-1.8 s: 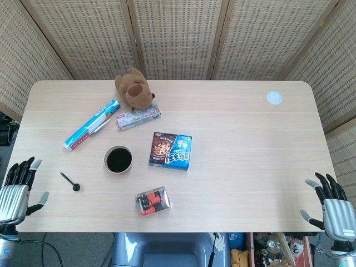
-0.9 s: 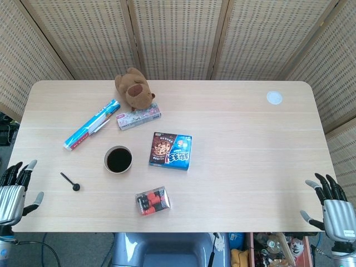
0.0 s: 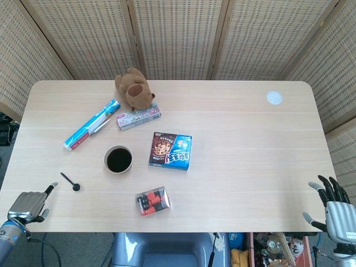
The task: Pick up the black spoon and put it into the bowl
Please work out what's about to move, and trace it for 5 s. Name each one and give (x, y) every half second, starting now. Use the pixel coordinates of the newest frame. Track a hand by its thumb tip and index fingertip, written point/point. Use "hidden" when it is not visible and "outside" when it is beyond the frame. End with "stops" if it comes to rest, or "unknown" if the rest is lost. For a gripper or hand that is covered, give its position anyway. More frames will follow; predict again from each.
black spoon: (71, 182) (71, 182) (71, 182) (73, 181) (78, 178) (79, 178) (79, 178) (79, 177) (85, 174) (88, 172) (88, 172)
left robot hand: (48, 210)/(57, 184) (58, 210)/(68, 186) (64, 209)/(74, 185) (70, 207)/(80, 183) (76, 201)/(86, 177) (74, 199)/(84, 176) (68, 201)/(78, 178) (66, 202)/(75, 178) (69, 197)/(78, 173) (69, 187)/(76, 166) (70, 175)/(74, 161)
right robot hand: (304, 213)/(309, 183) (307, 215)/(313, 185) (309, 216)/(316, 187) (311, 217)/(319, 188) stops

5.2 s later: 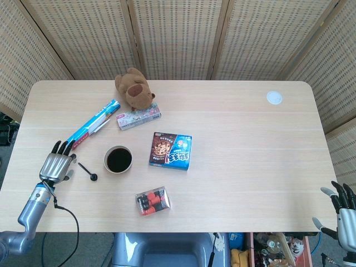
black spoon: (88, 172) (88, 172) (88, 172) (88, 172) (88, 172) (89, 171) (90, 171) (89, 169) (86, 162) (94, 155) (105, 155)
left robot hand: (72, 171)/(75, 160) (78, 171)/(81, 161) (83, 170)/(85, 162) (82, 169)/(85, 162) (83, 167)/(86, 162) (83, 168)/(85, 164) (83, 168)/(85, 165) (82, 167)/(84, 163) (78, 159)/(81, 154) (89, 152)/(93, 148) (102, 150)/(105, 147)
right robot hand: (314, 218)/(322, 189) (314, 219)/(323, 189) (317, 220)/(325, 190) (318, 220)/(326, 190) stops

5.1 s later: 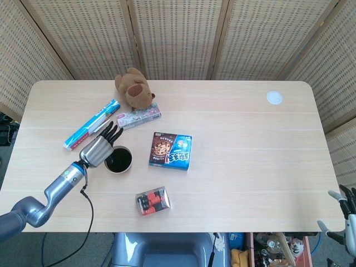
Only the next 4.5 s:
black spoon: (107, 155) (114, 155) (118, 153) (116, 152) (118, 154) (121, 153) (116, 154) (121, 155) (116, 154) hidden
left robot hand: (105, 150)/(108, 147) (113, 152)/(117, 149) (117, 151)/(121, 148) (116, 149)/(119, 146) (117, 151)/(120, 148) (120, 150)/(123, 147) (115, 151)/(119, 148) (121, 153)/(124, 150) (115, 150)/(120, 146) (118, 149)/(129, 136)
right robot hand: (318, 221)/(329, 192) (322, 223)/(334, 193) (324, 223)/(336, 194) (326, 224)/(338, 195) stops

